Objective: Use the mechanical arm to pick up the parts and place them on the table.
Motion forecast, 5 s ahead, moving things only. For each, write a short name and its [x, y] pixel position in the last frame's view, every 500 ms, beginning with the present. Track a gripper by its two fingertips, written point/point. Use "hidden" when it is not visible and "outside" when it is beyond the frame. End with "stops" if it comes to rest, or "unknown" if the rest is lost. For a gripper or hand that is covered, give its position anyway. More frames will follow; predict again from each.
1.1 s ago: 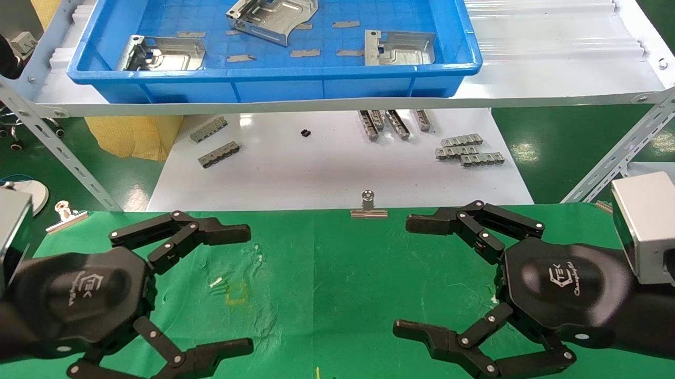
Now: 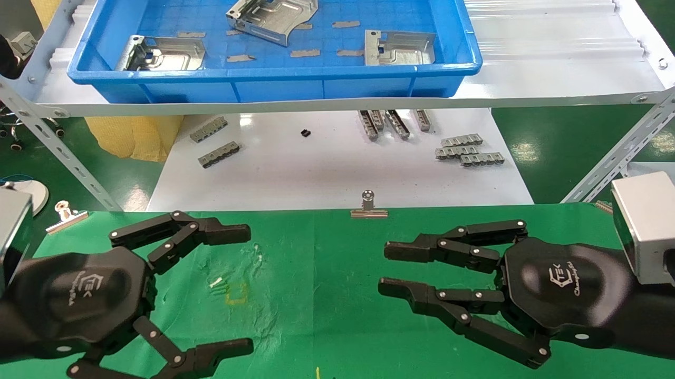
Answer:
silver stamped metal plate: [272, 16] [272, 16] [272, 16] [272, 16] [272, 16] [272, 16] [273, 15] [273, 9] [288, 36] [303, 121] [273, 196]
robot's left gripper: [250, 332]/[247, 239] [249, 332]/[247, 238] [252, 178]/[232, 109] outside outside [270, 0]/outside outside outside outside [265, 68]/[262, 57] [230, 231]/[230, 223]
robot's right gripper: [385, 293]/[388, 248] [382, 275]/[383, 263] [383, 272]/[383, 267] [383, 272]/[383, 267] [383, 272]/[383, 267] [383, 282]/[385, 257] [388, 305]/[393, 239] [398, 325]/[402, 227] [401, 330]/[405, 224] stops

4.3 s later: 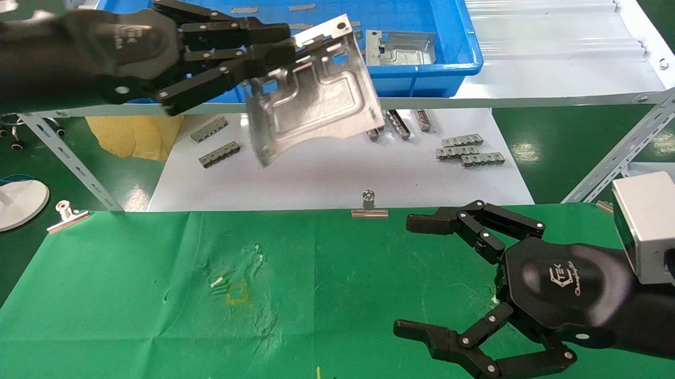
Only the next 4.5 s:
silver stamped metal plate: [314, 91] [285, 166] [256, 241] [232, 300] [233, 296] stops
robot's left gripper: [279, 17]/[276, 8] [249, 199]/[248, 188] [223, 253]/[223, 246] [232, 266]/[232, 258] [237, 261]/[237, 247] [238, 259]/[234, 228] [244, 263]/[236, 216] [250, 262]/[240, 207] [252, 272]/[242, 208] [250, 308]/[245, 226]

